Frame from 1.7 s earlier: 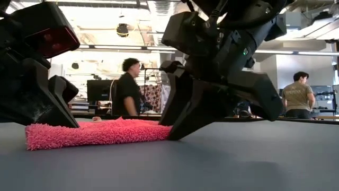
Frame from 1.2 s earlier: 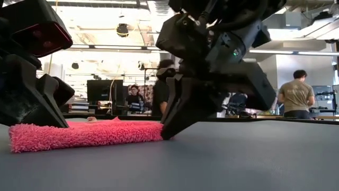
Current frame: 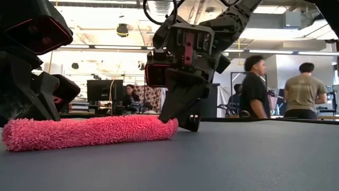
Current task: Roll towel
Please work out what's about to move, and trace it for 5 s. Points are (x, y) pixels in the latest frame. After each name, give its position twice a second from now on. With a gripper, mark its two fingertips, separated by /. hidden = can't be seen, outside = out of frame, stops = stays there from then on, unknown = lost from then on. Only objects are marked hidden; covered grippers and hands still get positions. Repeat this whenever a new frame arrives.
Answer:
pink towel: (90, 132) (92, 128) (93, 125) (94, 123) (94, 124) (91, 129) stops
robot's left gripper: (34, 160)/(34, 160) (54, 90)/(46, 88) (77, 74)/(67, 70) (64, 87)/(39, 80) (61, 113)/(45, 112) (34, 128)/(34, 128) (30, 137)/(30, 137) (38, 138)/(38, 138) (39, 139)/(39, 139) (37, 140)/(37, 140) (35, 141)/(35, 141)
robot's right gripper: (164, 151)/(164, 151) (169, 159)/(169, 159) (167, 159)/(167, 159) (167, 158)/(167, 159) (166, 158)/(166, 158) (159, 155)/(161, 158) (158, 140)/(163, 150) (159, 99)/(158, 106) (172, 137)/(165, 138) (145, 130)/(143, 130) (138, 125)/(137, 125)

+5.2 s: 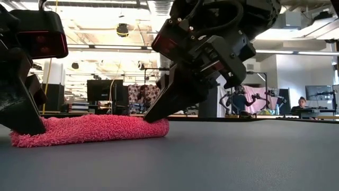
pink towel: (90, 129) (86, 131) (85, 122) (85, 122) (86, 123) (89, 126) (93, 127) (94, 127) (94, 127) (93, 127) (88, 126)
robot's left gripper: (35, 141)/(35, 141) (34, 133)/(30, 131) (7, 97)/outside (75, 34)/(59, 26) (78, 89)/(53, 93) (58, 119)/(30, 134) (47, 135)/(40, 141) (32, 142)/(32, 142) (20, 146)/(20, 146) (17, 147)/(17, 147) (11, 146)/(11, 146)
robot's right gripper: (140, 127)/(138, 127) (142, 147)/(142, 147) (147, 149)/(146, 150) (147, 148)/(146, 149) (147, 148)/(146, 149) (145, 146)/(144, 147) (144, 145)/(144, 147) (144, 129)/(144, 131) (151, 104)/(141, 108) (148, 134)/(141, 127) (139, 138)/(137, 136)

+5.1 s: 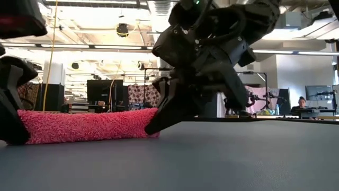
pink towel: (87, 126) (83, 125) (91, 124) (97, 124) (97, 124) (97, 124) (97, 124) (97, 124) (97, 125) (79, 125) (72, 126)
robot's left gripper: (9, 148)/(8, 148) outside outside (29, 41)/(11, 24) (90, 92)/(83, 88) (101, 104)/(96, 99) (97, 113)/(88, 102) (83, 122)/(76, 115) (72, 122)/(69, 119) (46, 124)/(46, 123) (37, 127)/(37, 127)
robot's right gripper: (140, 139)/(139, 138) (150, 135)/(150, 137) (157, 146)/(157, 147) (153, 140)/(154, 141) (151, 137)/(151, 139) (150, 137)/(151, 138) (150, 136)/(151, 138) (149, 136)/(150, 137) (148, 134)/(150, 138) (150, 129)/(151, 136) (118, 105)/(119, 109)

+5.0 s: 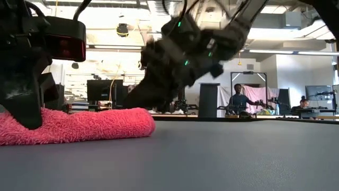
pink towel: (72, 126) (71, 126) (70, 126) (70, 126) (69, 126) (69, 126) (68, 128) (67, 129) (65, 128) (66, 124) (70, 122)
robot's left gripper: (37, 127)/(37, 127) (25, 133)/(25, 133) (15, 141)/(15, 141) (12, 143)/(12, 143) (4, 145)/(4, 145) (3, 146)/(3, 146) outside (0, 146)/(0, 146) (15, 144)/(10, 141) (17, 126)/(10, 123) (31, 108)/(21, 106)
robot's right gripper: (118, 105)/(119, 109) (99, 123)/(99, 124) (104, 131)/(105, 131) (118, 89)/(119, 92) (134, 99)/(128, 92) (133, 121)/(125, 108) (125, 131)/(120, 115) (130, 146)/(123, 131) (127, 140)/(126, 138) (124, 124)/(124, 124) (129, 126)/(129, 128)

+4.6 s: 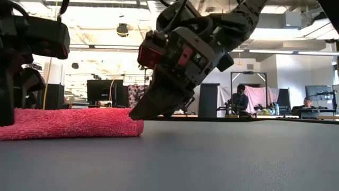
pink towel: (67, 123) (71, 122) (76, 121) (79, 121) (80, 121) (82, 123) (78, 123) (69, 122) (62, 121) (59, 121) (59, 121)
robot's left gripper: (16, 126)/(9, 123) (33, 107)/(24, 105) (38, 93)/(23, 91) (43, 80)/(7, 80) (54, 103)/(28, 113) (50, 124)/(25, 138) (40, 133)/(35, 136) outside outside outside outside
robot's right gripper: (125, 123)/(125, 124) (129, 126)/(129, 127) (129, 124)/(129, 125) (128, 122)/(129, 123) (128, 121)/(128, 122) (128, 121)/(129, 122) (129, 125)/(130, 126) (129, 125)/(130, 126) (128, 136)/(130, 137) (124, 137)/(132, 146) (119, 82)/(122, 92)

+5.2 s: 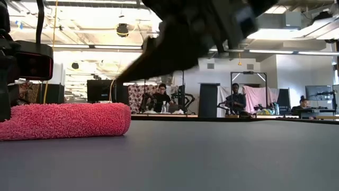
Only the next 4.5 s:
pink towel: (59, 121) (60, 121) (56, 122) (54, 121) (54, 121) (59, 123) (64, 124) (68, 125) (69, 124) (70, 123)
robot's left gripper: outside outside outside outside outside (39, 75)/(25, 69) (31, 118)/(17, 120) (29, 123)/(16, 126) (29, 124)/(16, 127) (24, 130)/(9, 131)
robot's right gripper: (116, 86)/(114, 87) (113, 120)/(112, 112) (108, 135)/(107, 124) (100, 146)/(99, 144) (117, 144)/(116, 145) (120, 136)/(121, 138) (117, 131)/(119, 134) (114, 125)/(119, 135) (127, 94)/(133, 110) (127, 84)/(125, 87)

